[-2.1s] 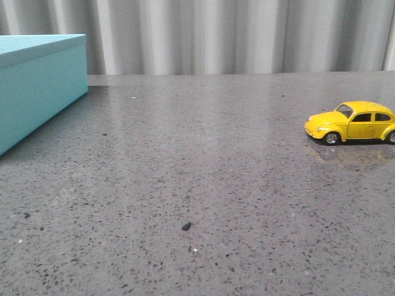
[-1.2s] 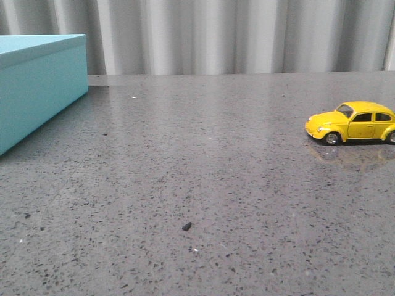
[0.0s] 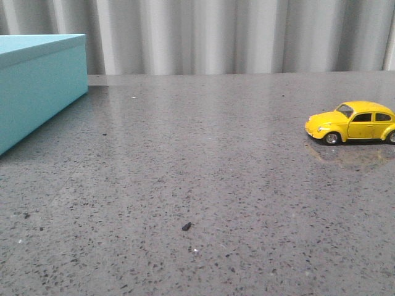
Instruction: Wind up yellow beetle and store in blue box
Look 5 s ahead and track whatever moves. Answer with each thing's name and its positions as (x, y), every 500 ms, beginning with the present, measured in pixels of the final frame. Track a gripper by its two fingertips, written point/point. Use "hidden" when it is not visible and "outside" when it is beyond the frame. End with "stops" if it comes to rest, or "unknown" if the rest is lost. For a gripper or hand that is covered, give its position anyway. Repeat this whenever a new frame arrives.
yellow toy beetle car: (354, 123) (354, 123) (354, 123) (354, 123) (354, 123) (354, 123) (354, 123) (354, 123) (368, 122) (382, 121) (385, 121)
robot's right gripper: outside outside outside outside outside outside (353, 71)/(353, 71) (337, 97)/(337, 97) (335, 101)/(335, 101) (338, 104)/(338, 104) (383, 105)/(383, 105)

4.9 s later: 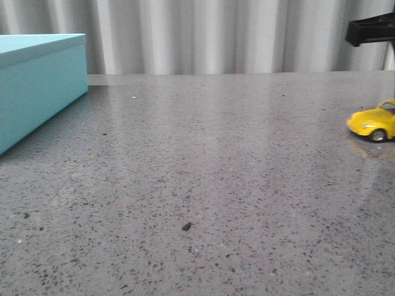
yellow toy beetle car: (393, 121) (351, 121) (308, 122) (201, 124) (78, 126) stops
robot's left gripper: outside outside outside outside outside outside outside outside outside outside (77, 32)/(69, 55)
robot's right gripper: (371, 105)/(371, 105) outside outside (366, 54)/(366, 54) (369, 12)/(369, 12) outside outside outside outside outside outside

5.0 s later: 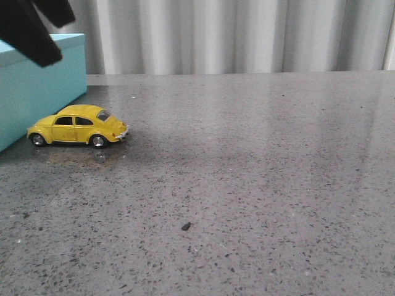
yellow toy beetle car: (78, 126) (78, 126) (78, 126) (78, 126) (80, 127) (104, 57) hidden hidden hidden hidden hidden
robot's left gripper: (77, 32)/(69, 55) (87, 81)/(78, 105) (96, 100)/(88, 124) (97, 114)/(89, 138) (97, 117)/(92, 132) (117, 54)/(115, 67) outside outside outside outside/(2, 104) outside/(10, 100)

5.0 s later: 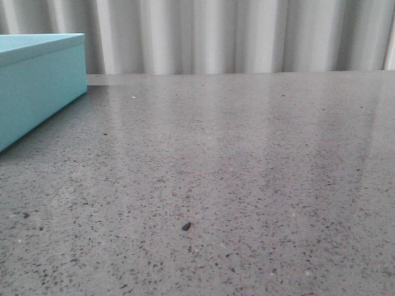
robot's left gripper: outside/(10, 100) outside outside outside outside outside outside outside outside outside outside

